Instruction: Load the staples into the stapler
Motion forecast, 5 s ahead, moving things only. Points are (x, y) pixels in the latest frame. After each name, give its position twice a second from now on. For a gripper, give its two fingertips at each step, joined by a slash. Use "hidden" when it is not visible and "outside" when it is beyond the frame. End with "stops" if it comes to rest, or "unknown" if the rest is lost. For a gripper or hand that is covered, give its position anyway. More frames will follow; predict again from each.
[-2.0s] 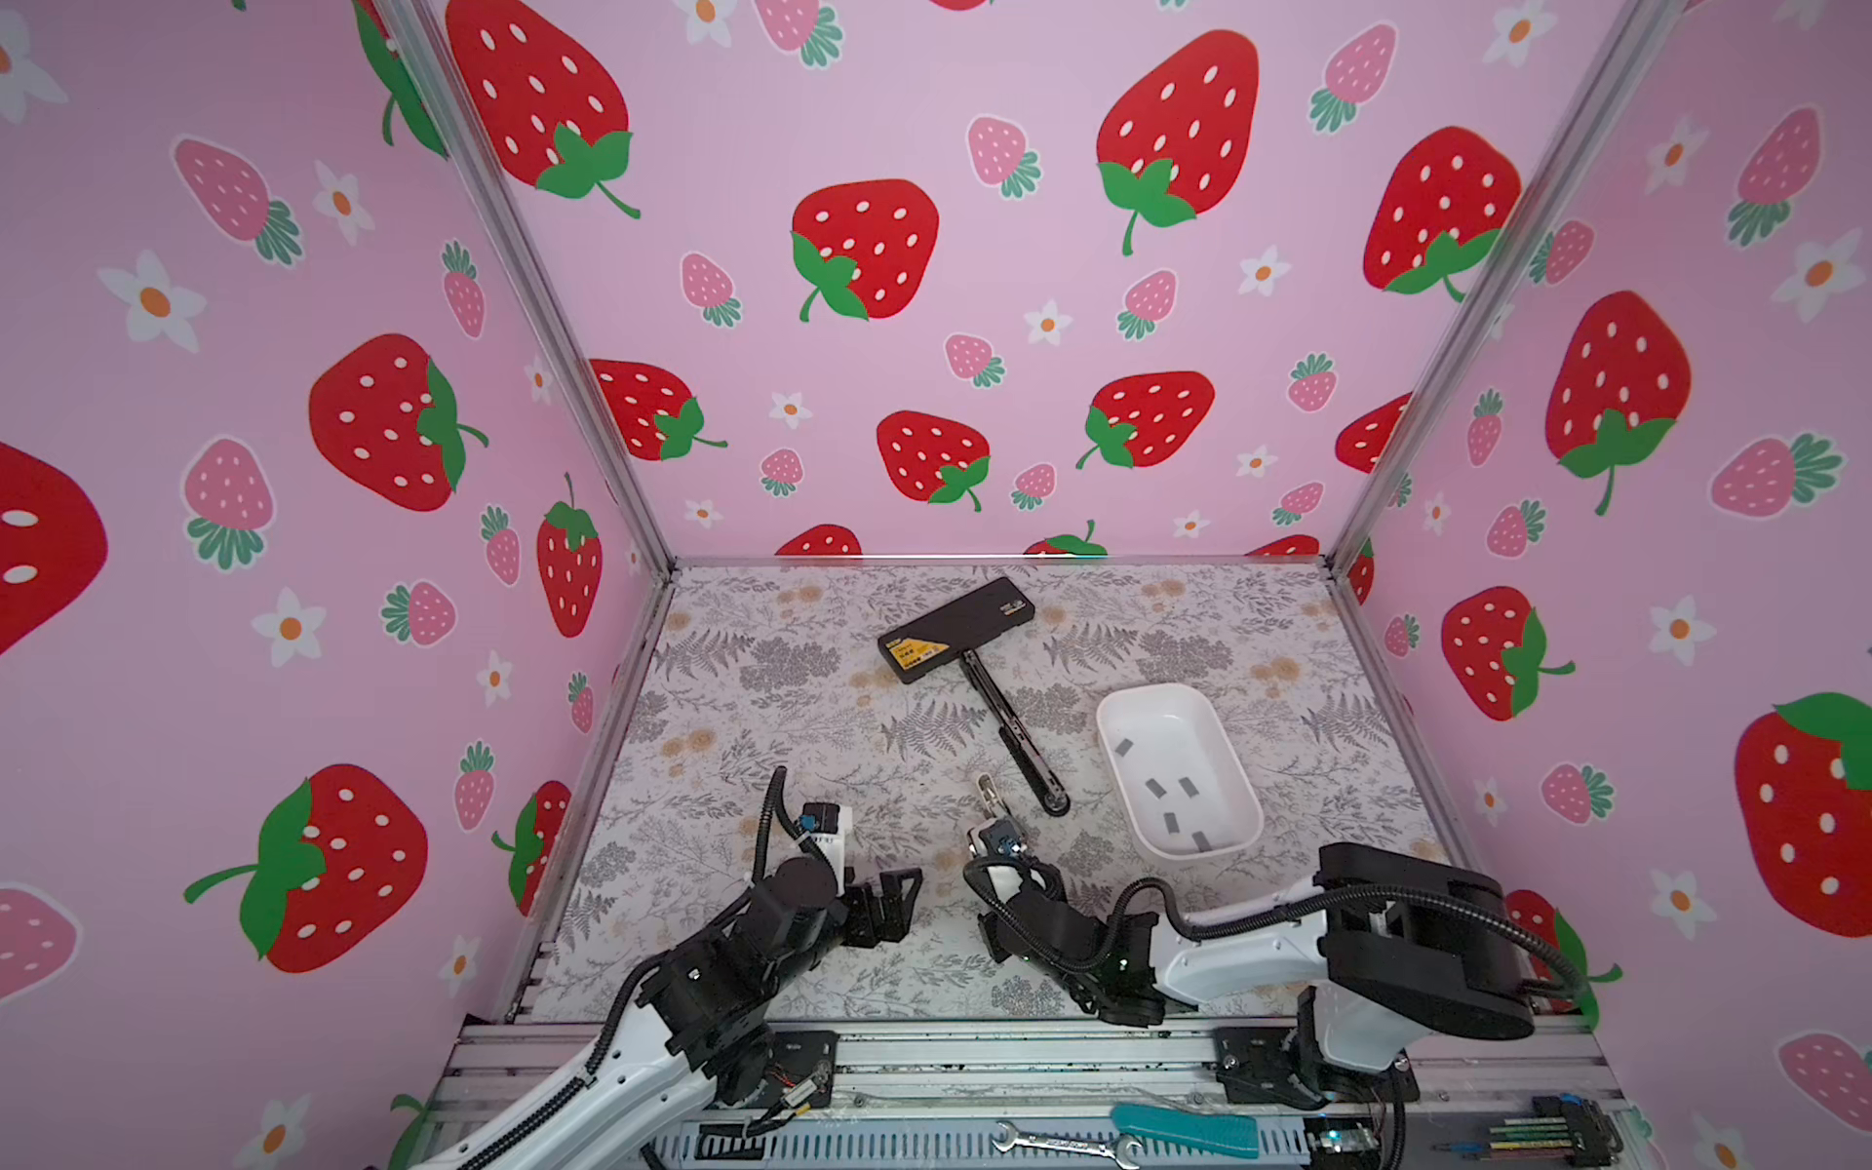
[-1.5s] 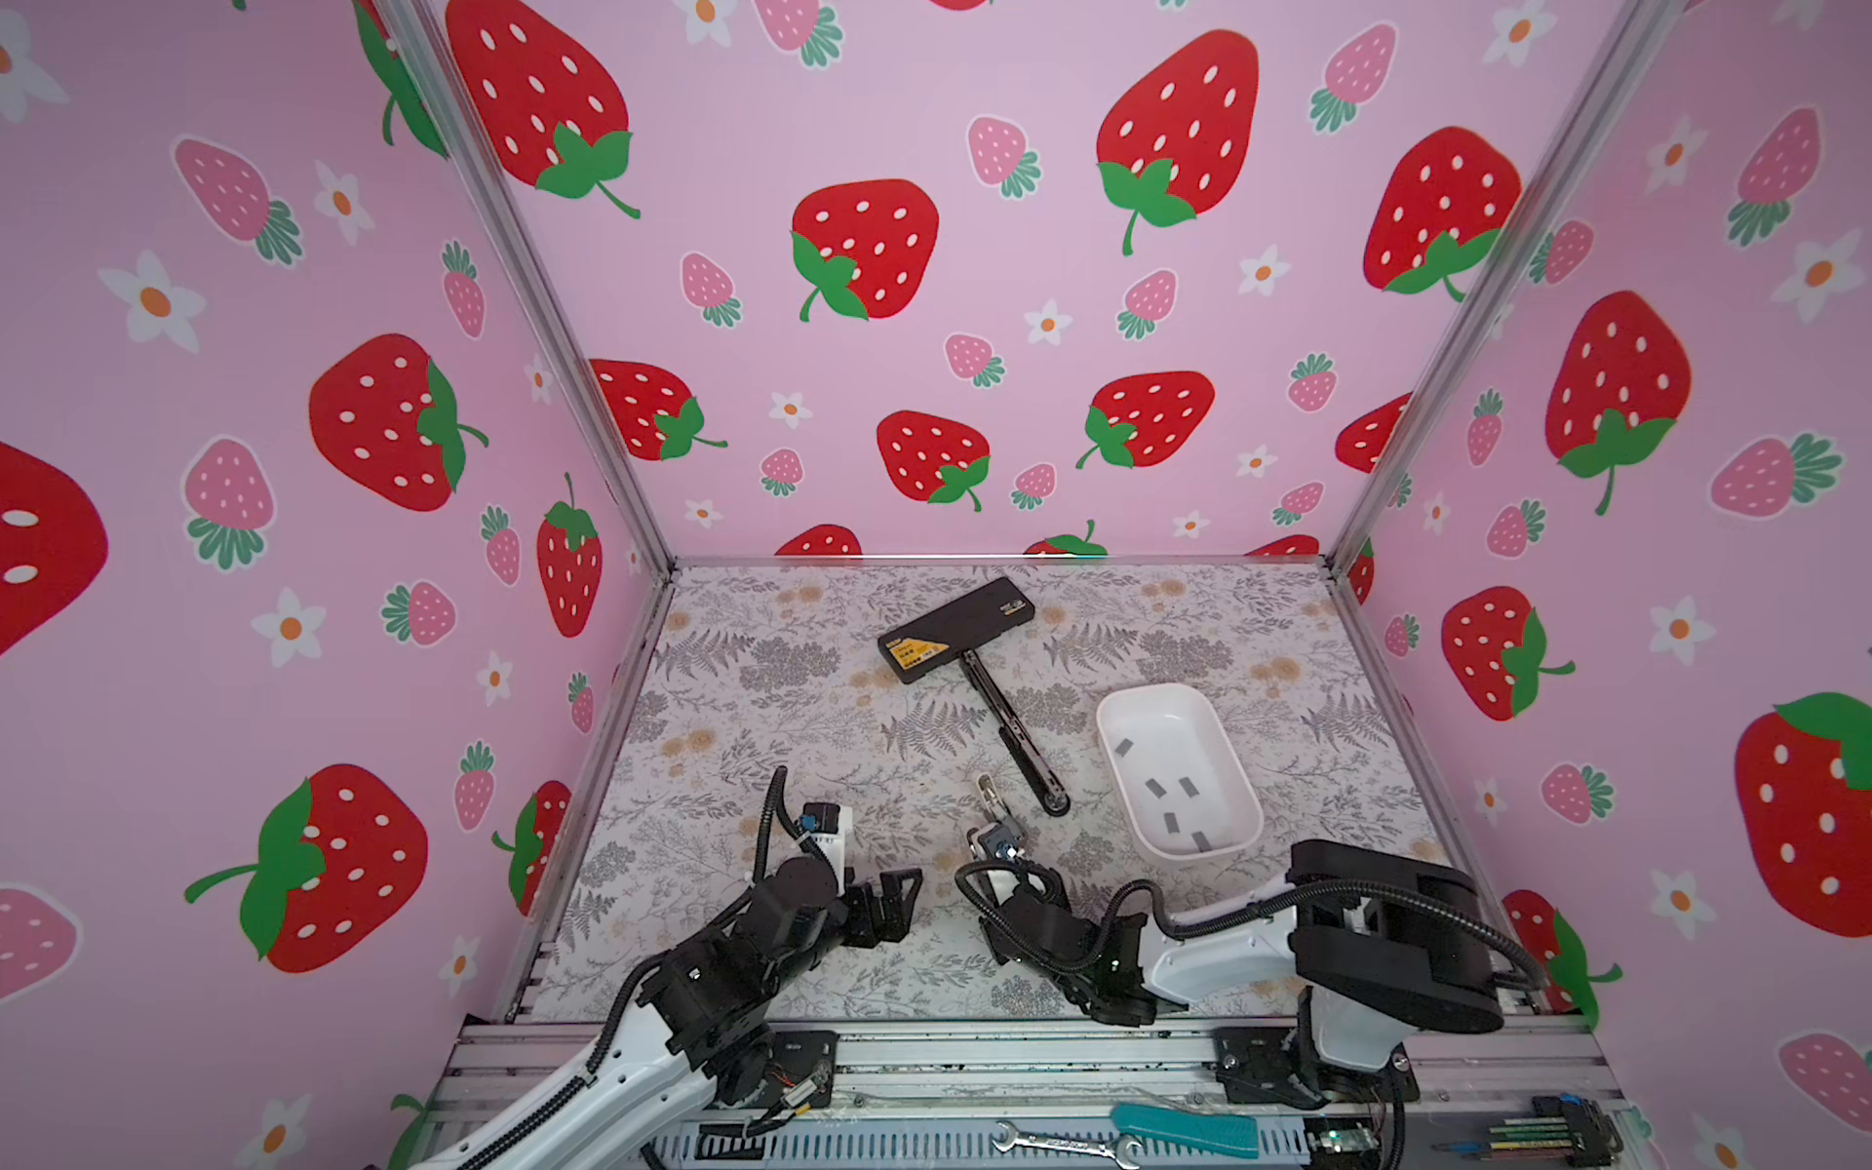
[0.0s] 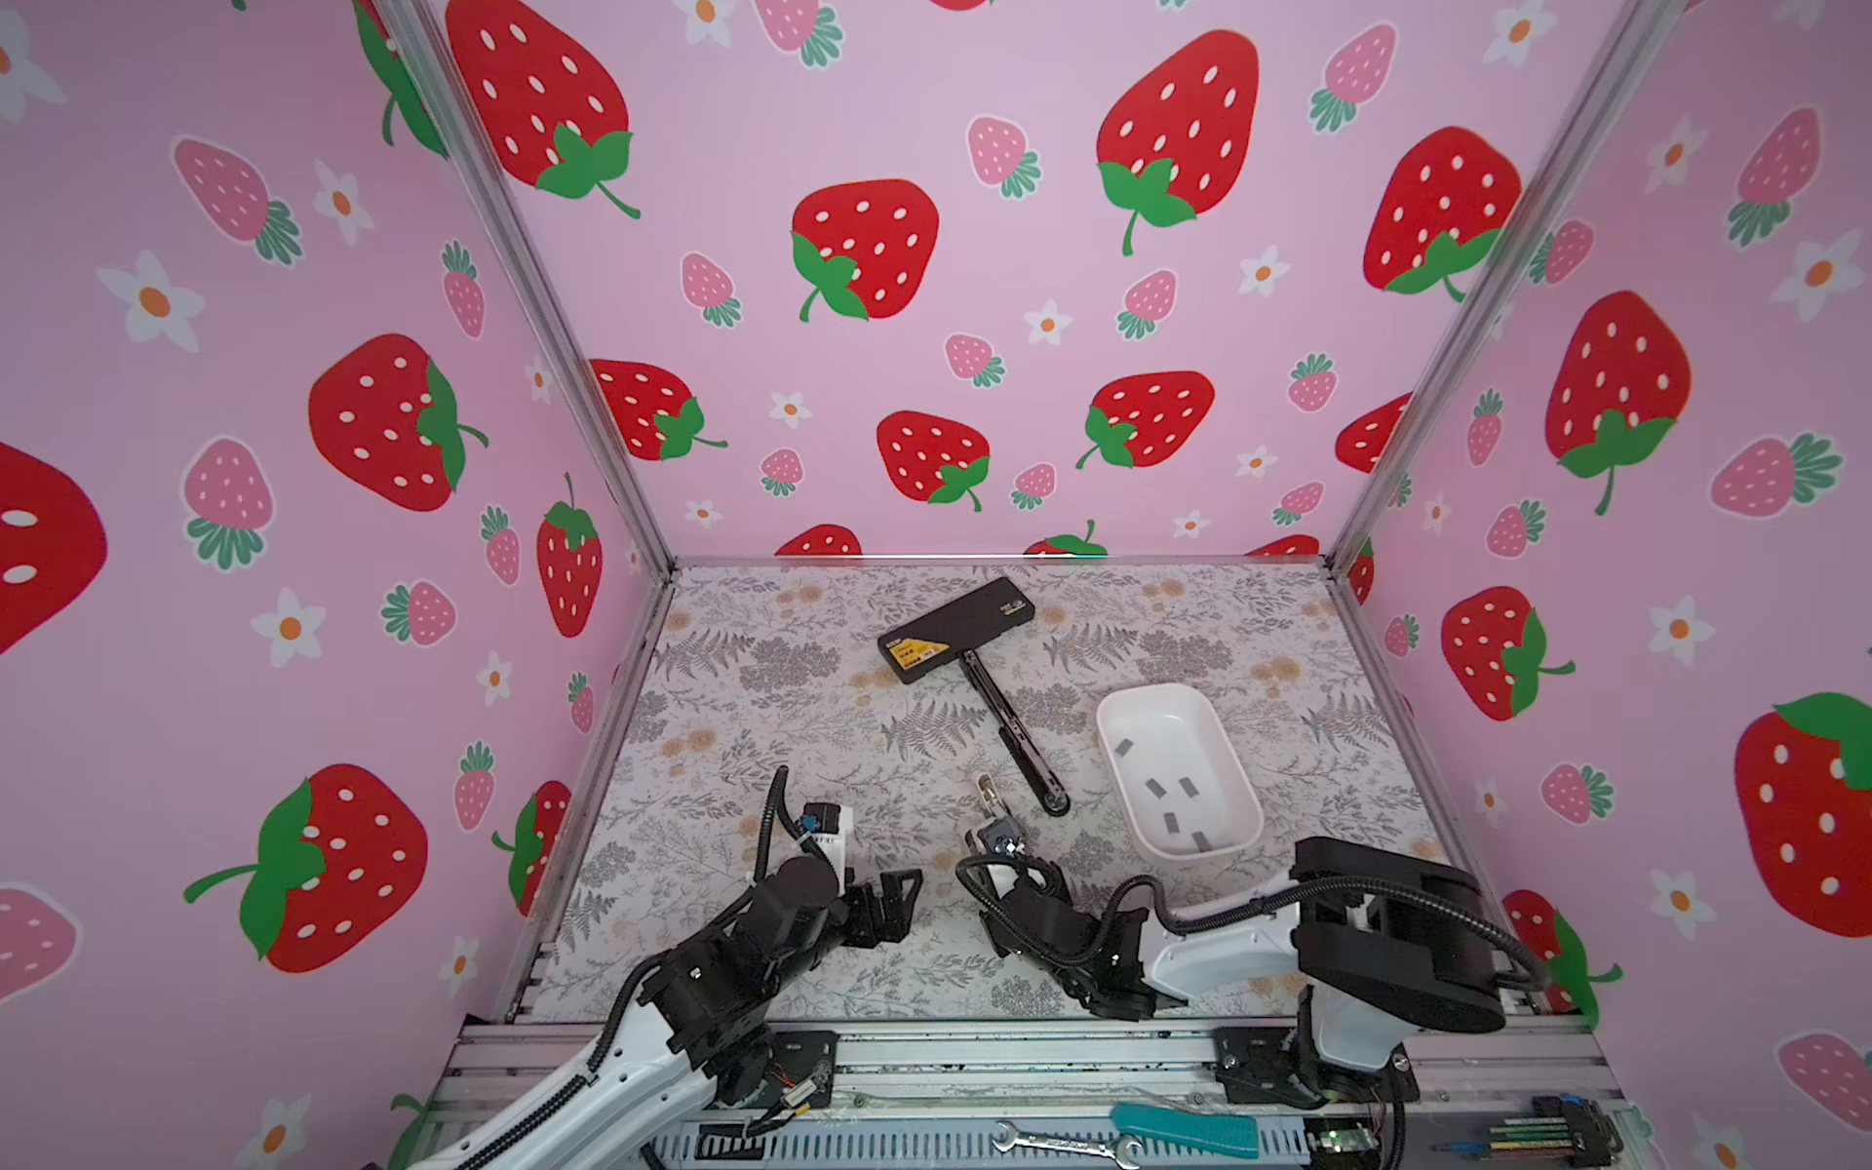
left gripper: (918, 872)/(904, 930) (918, 872)/(904, 930) (918, 872)/(904, 930) (918, 872)/(904, 930) (918, 872)/(904, 930) (918, 869)/(903, 928) (914, 861)/(902, 922) (905, 840)/(896, 904) (902, 822)/(895, 886) (929, 839)/(920, 895) (935, 839)/(924, 895)
right gripper: (977, 883)/(994, 877) (980, 881)/(997, 875) (979, 883)/(997, 877) (977, 883)/(994, 877) (978, 884)/(995, 878) (985, 889)/(1002, 881) (1002, 899)/(1020, 885) (1004, 901)/(1024, 885) (995, 903)/(1020, 888) stops

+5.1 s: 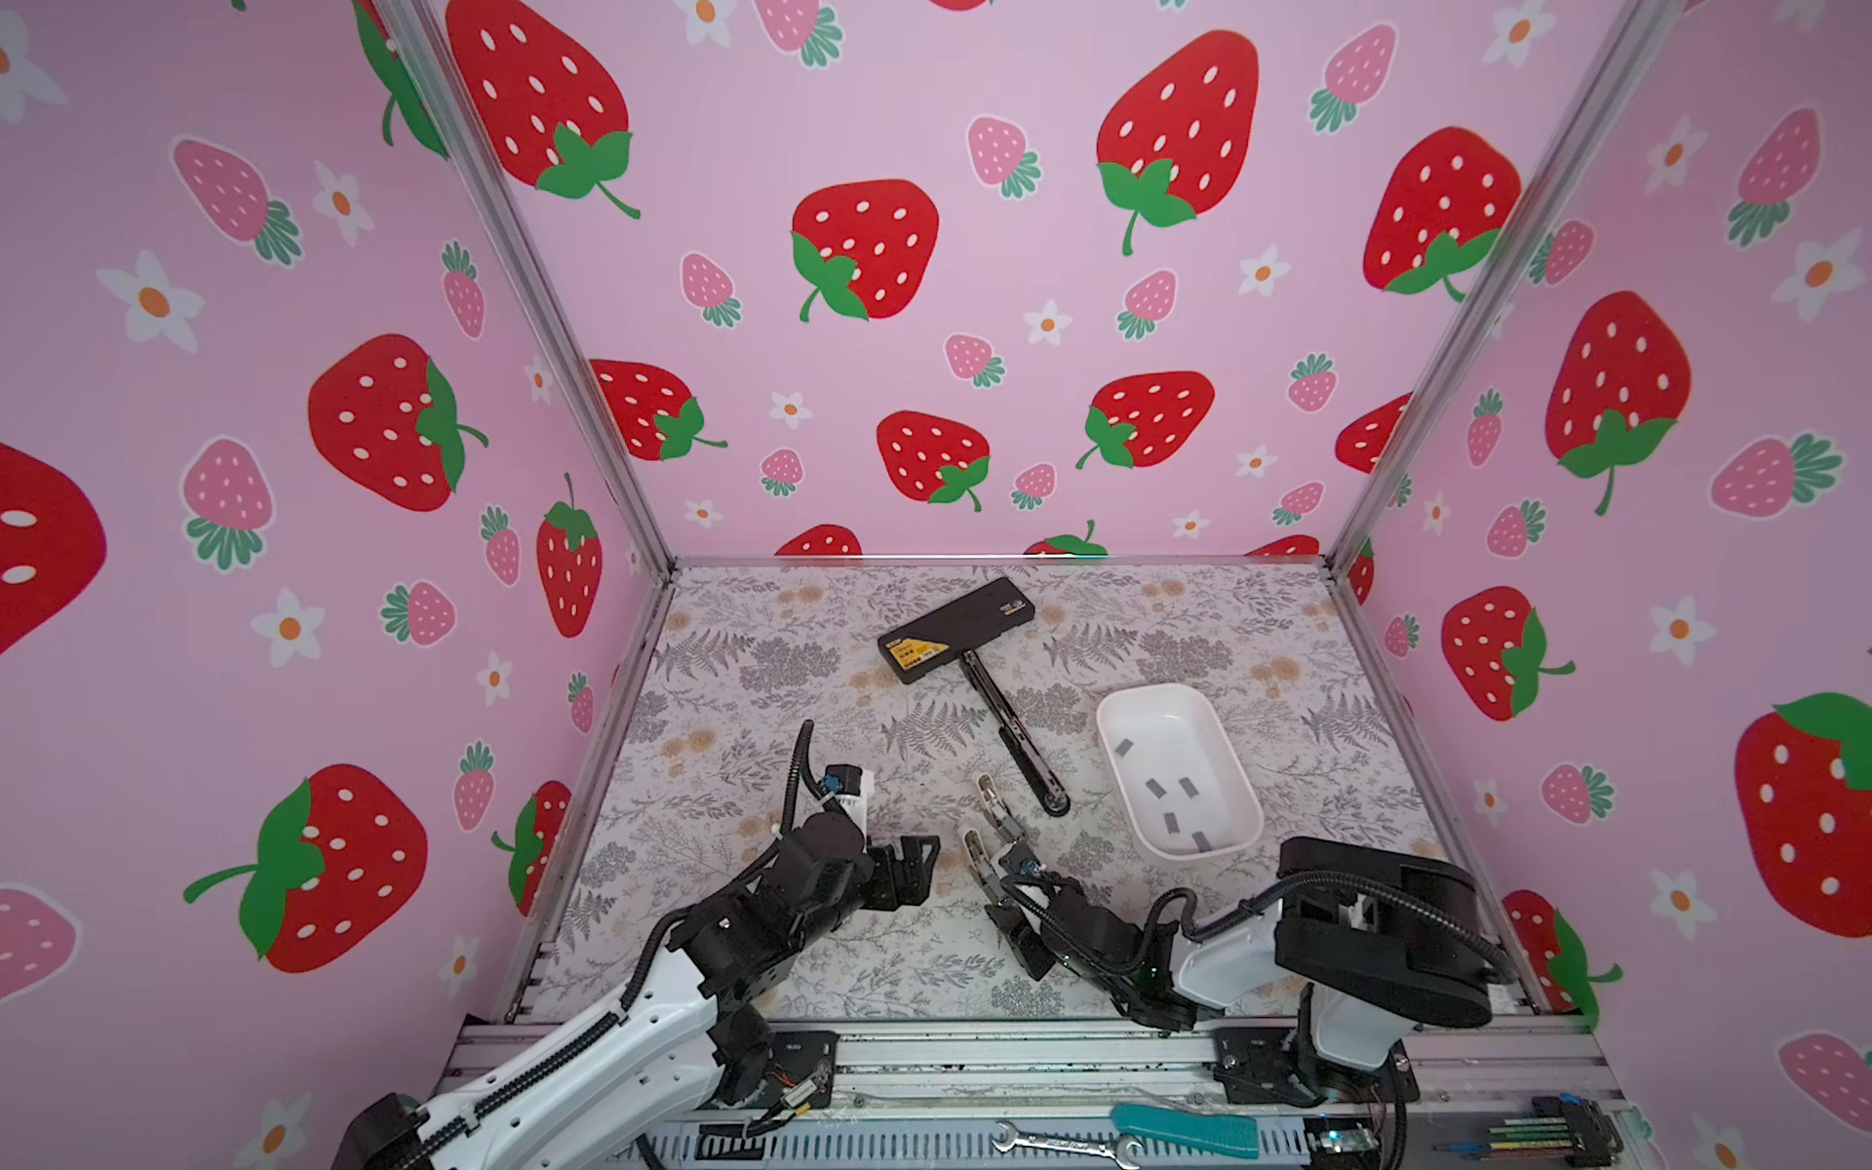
small beige stapler: (989, 872) (989, 875) (986, 880) (994, 883) (1008, 885) (1016, 888) (1021, 886) stops
left gripper: (936, 839)/(924, 895) (924, 842)/(916, 898) (916, 839)/(916, 889) (942, 831)/(948, 875) (968, 835)/(972, 881) (983, 840)/(984, 886) (997, 854)/(994, 901) (1009, 851)/(1003, 901) (1018, 860)/(1015, 918) stops
right gripper: (989, 910)/(1015, 892) (997, 907)/(1021, 892) (994, 910)/(1015, 892) (1003, 910)/(1024, 895) (1009, 908)/(1032, 891) stops

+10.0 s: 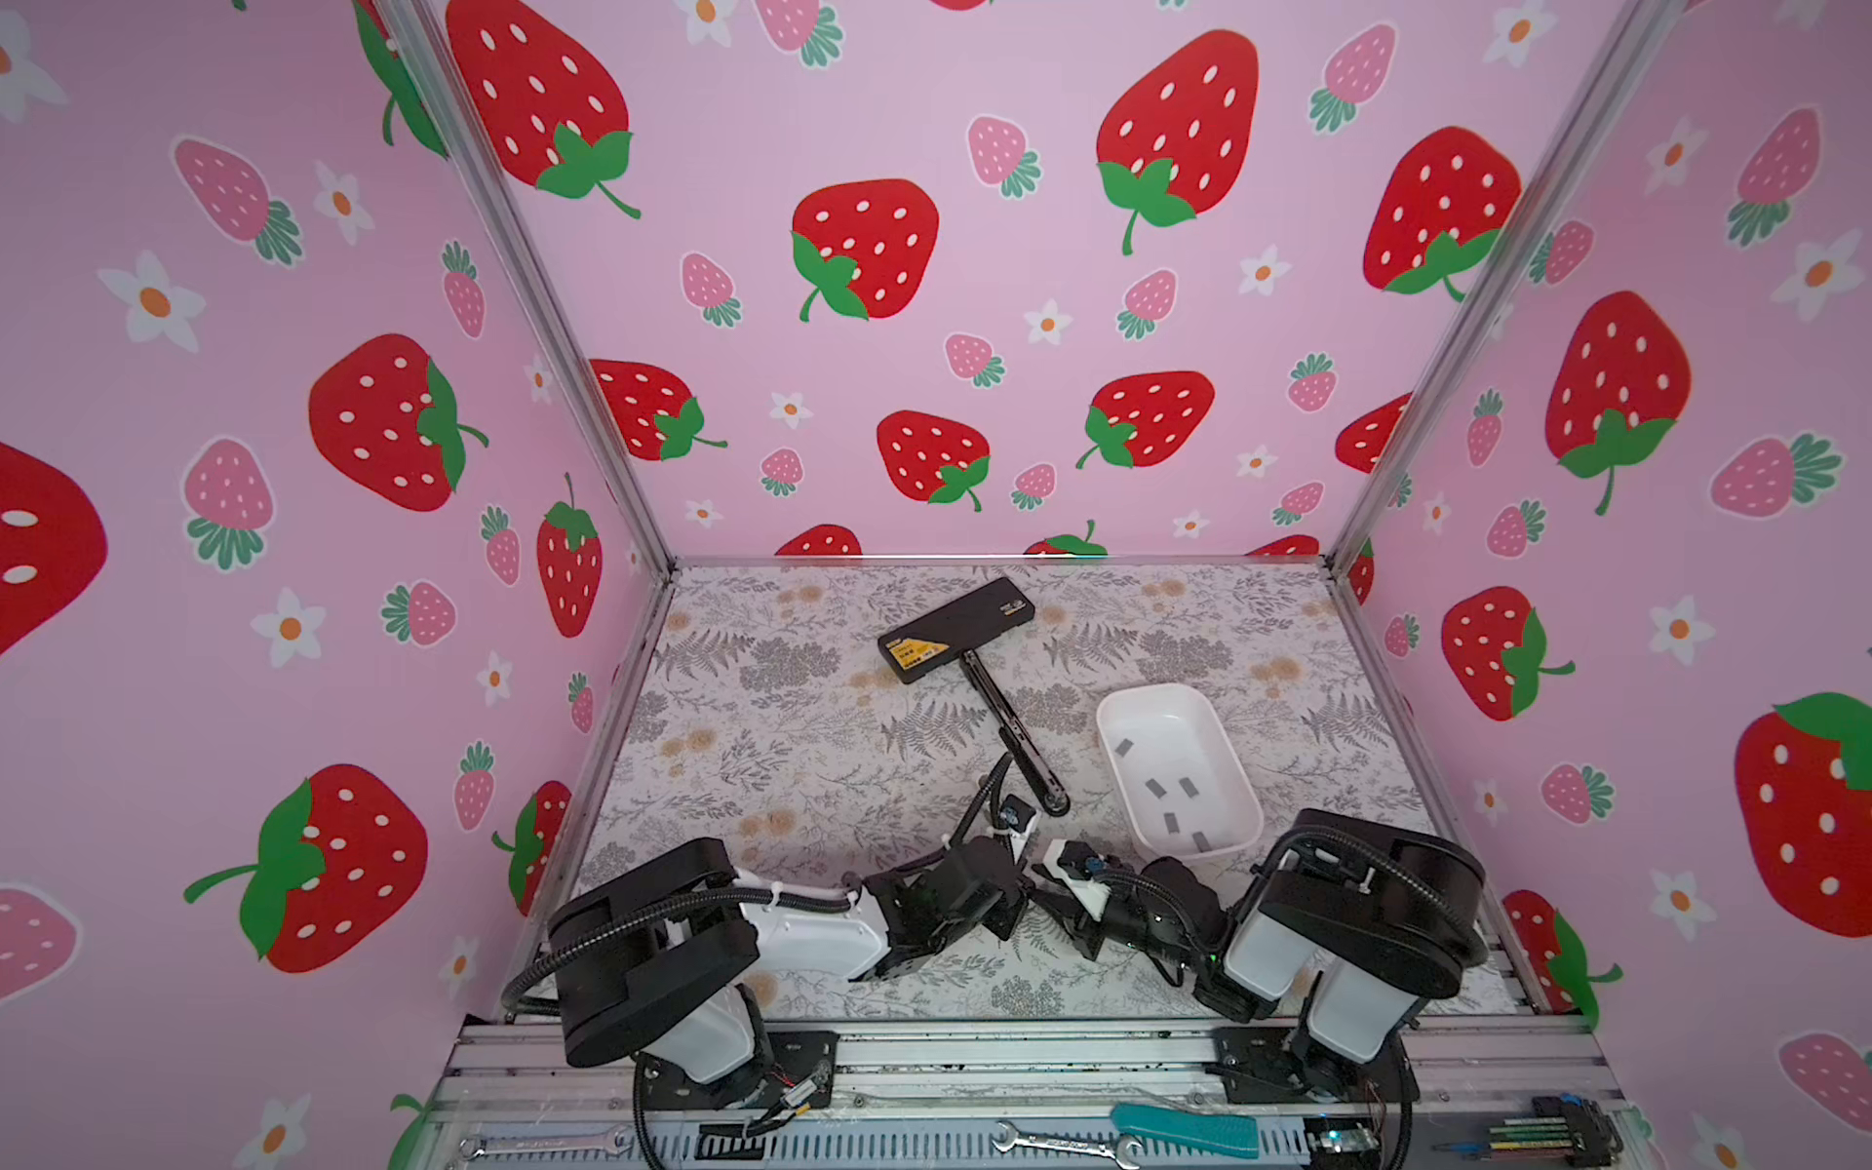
small beige stapler: (1033, 875) (1019, 892) (1010, 889) (987, 869) (940, 835) stops
left gripper: (1027, 877)/(1009, 933) (985, 863)/(978, 923) (923, 846)/(928, 919) (882, 849)/(883, 938) (874, 854)/(880, 945) (871, 854)/(882, 943) (889, 837)/(892, 915) (900, 743)/(919, 808) (969, 724)/(983, 773) (972, 733)/(984, 782) (961, 741)/(971, 787)
right gripper: (1027, 889)/(1047, 872) (1029, 910)/(1050, 888) (1010, 910)/(1034, 881) (975, 886)/(1002, 859) (928, 851)/(957, 829) (924, 872)/(969, 834) (989, 867)/(1037, 836) (1026, 836)/(1066, 812) (1018, 849)/(1050, 825) (997, 849)/(1026, 823) (994, 839)/(1021, 816)

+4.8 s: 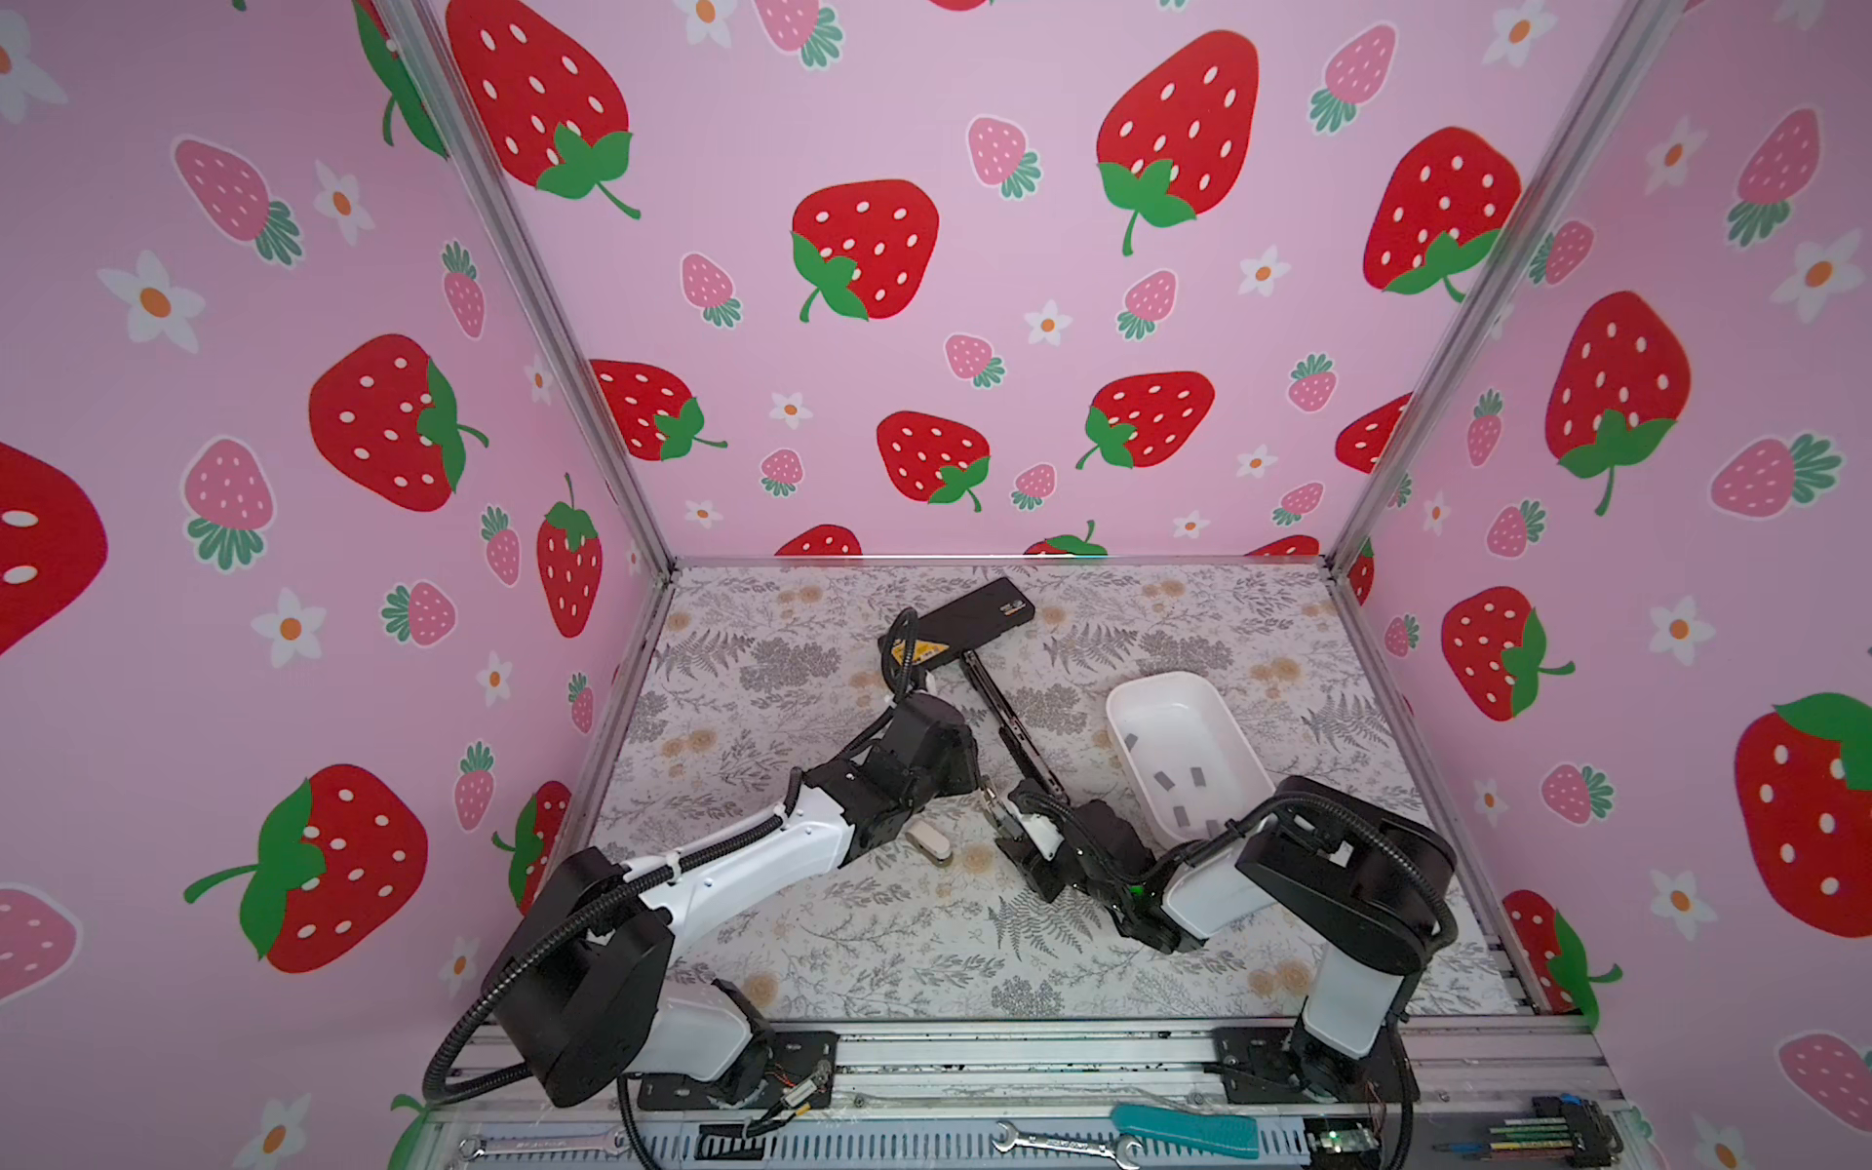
left gripper: (965, 740)/(977, 784) (955, 744)/(963, 791) (954, 747)/(958, 800) (969, 758)/(970, 812) (984, 776)/(980, 829) (1000, 799)/(988, 851) (1009, 804)/(993, 857) (1017, 803)/(999, 854) (1021, 801)/(1003, 851) (1015, 803)/(997, 854) (1006, 806)/(990, 857)

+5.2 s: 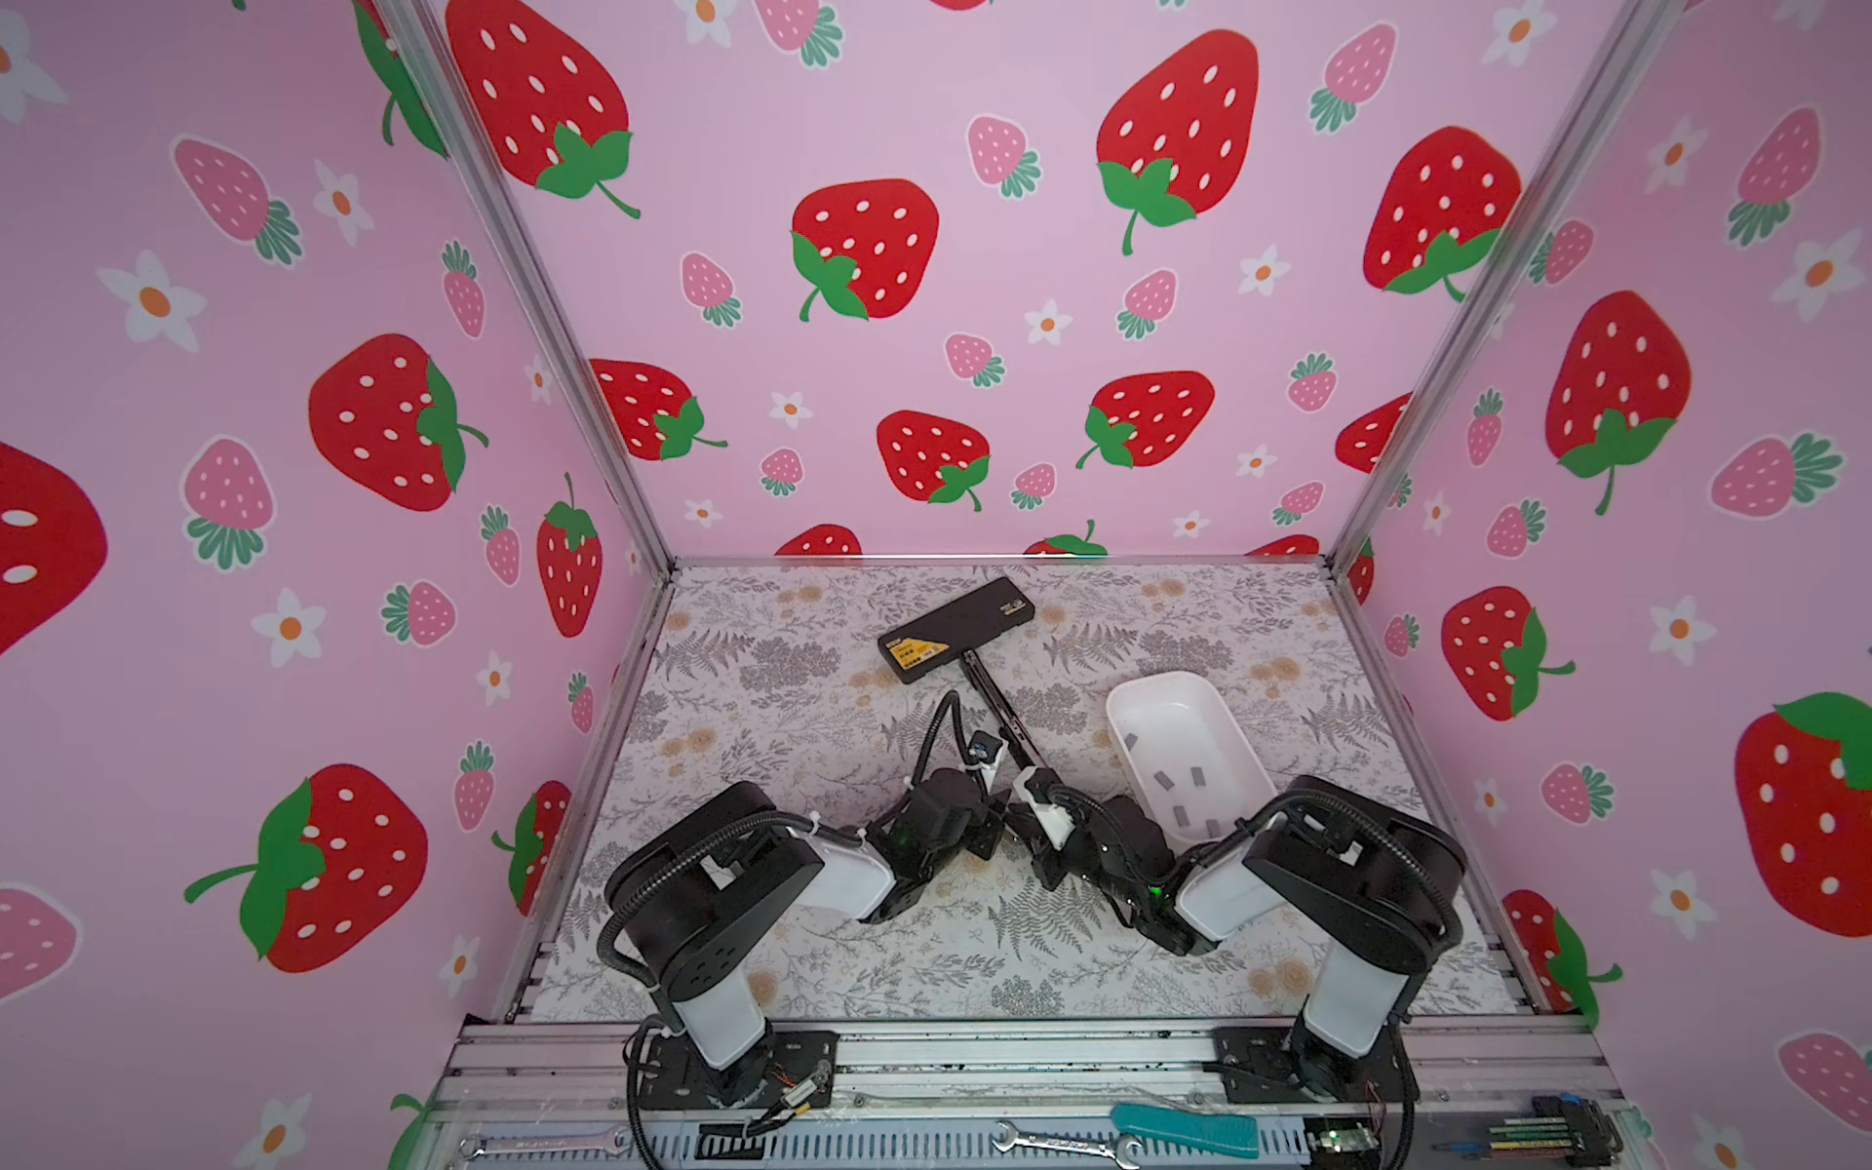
left gripper: (1003, 807)/(989, 857) (1003, 807)/(989, 857) (993, 791)/(978, 849) (982, 775)/(967, 841) (961, 772)/(954, 835) (938, 772)/(939, 829) (914, 772)/(924, 823) (901, 752)/(914, 803) (891, 727)/(906, 780) (901, 719)/(918, 769) (919, 713)/(937, 759)
right gripper: (1006, 819)/(1030, 799) (1009, 819)/(1033, 799) (1025, 820)/(1053, 797) (1041, 822)/(1072, 796) stops

